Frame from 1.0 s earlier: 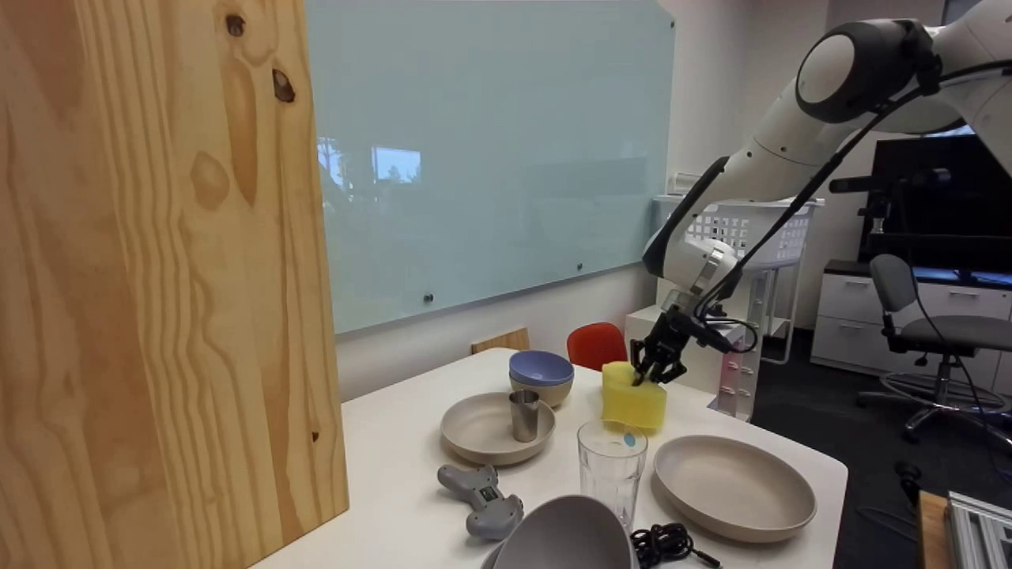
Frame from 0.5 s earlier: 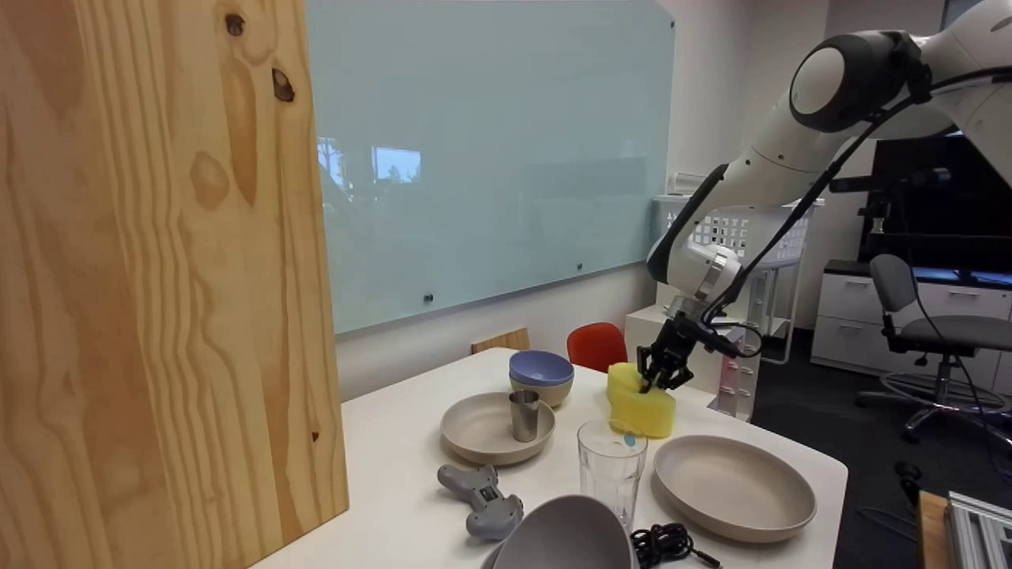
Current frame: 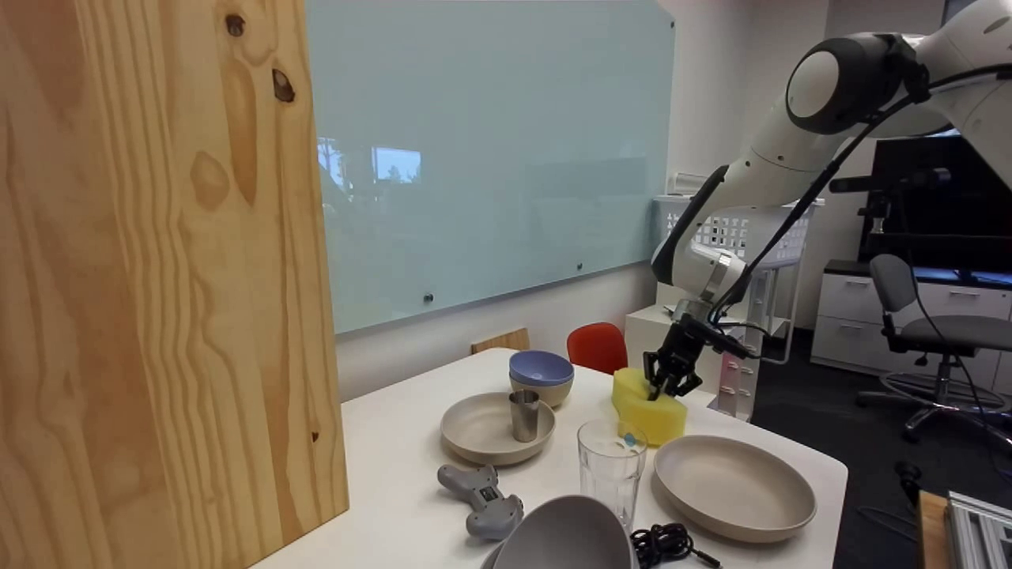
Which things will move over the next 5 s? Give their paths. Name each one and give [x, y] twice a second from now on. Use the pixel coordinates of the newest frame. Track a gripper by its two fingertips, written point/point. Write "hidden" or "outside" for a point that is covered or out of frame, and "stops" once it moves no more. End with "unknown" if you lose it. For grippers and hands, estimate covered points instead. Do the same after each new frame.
yellow sponge: [647, 408] [686, 415] [733, 425] [763, 424] [766, 391] [737, 340] [682, 307] [641, 301] [604, 301] [579, 315] [579, 326]
large beige plate: [734, 487] [744, 495] [753, 505] stops
gripper: [662, 410]/[654, 407] [694, 420]/[685, 416] [750, 429]/[740, 426] [791, 432]/[780, 429] [778, 385]/[768, 385] [750, 332]/[742, 334] [690, 302]/[682, 302] [640, 289]/[633, 288] [616, 300]/[609, 300] [591, 313]/[584, 313] [589, 321]/[583, 322]

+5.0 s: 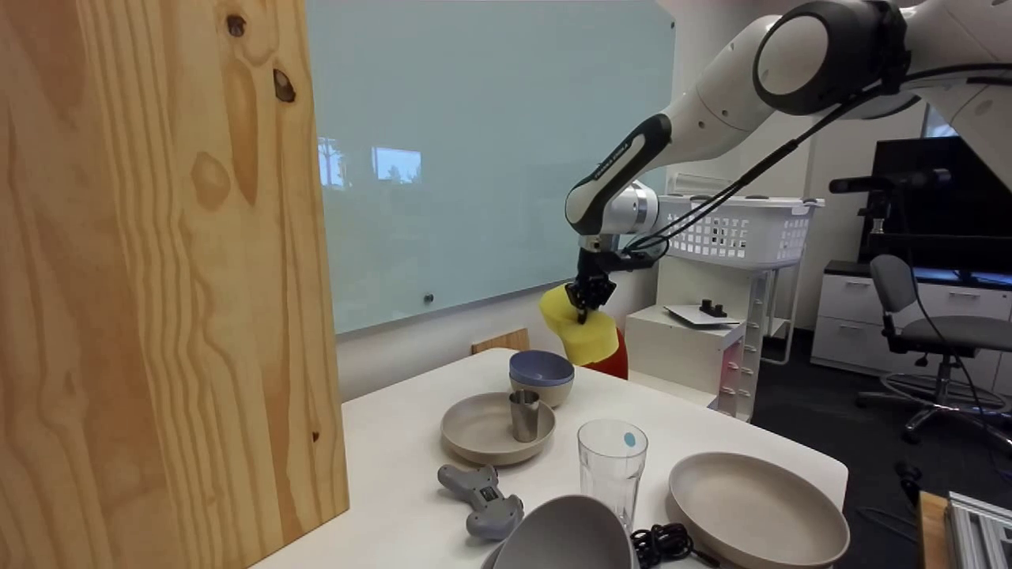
yellow sponge: [579, 326] [558, 317] [549, 327] [540, 338] [531, 349] [546, 349] [562, 349] [578, 349] [584, 350] stops
stacked blue and beige bowls: [541, 379] [541, 379] [540, 382] [539, 385] [538, 387] [555, 387] [573, 386] [591, 385] [598, 384] stops
gripper: [589, 321]/[583, 322] [571, 317]/[565, 319] [555, 307]/[550, 307] [546, 345]/[540, 345] [544, 358]/[539, 357] [558, 359]/[553, 359] [595, 354]/[590, 355] [601, 355]/[597, 356] [601, 354]/[592, 356] [609, 345]/[586, 348] [609, 307]/[581, 305]

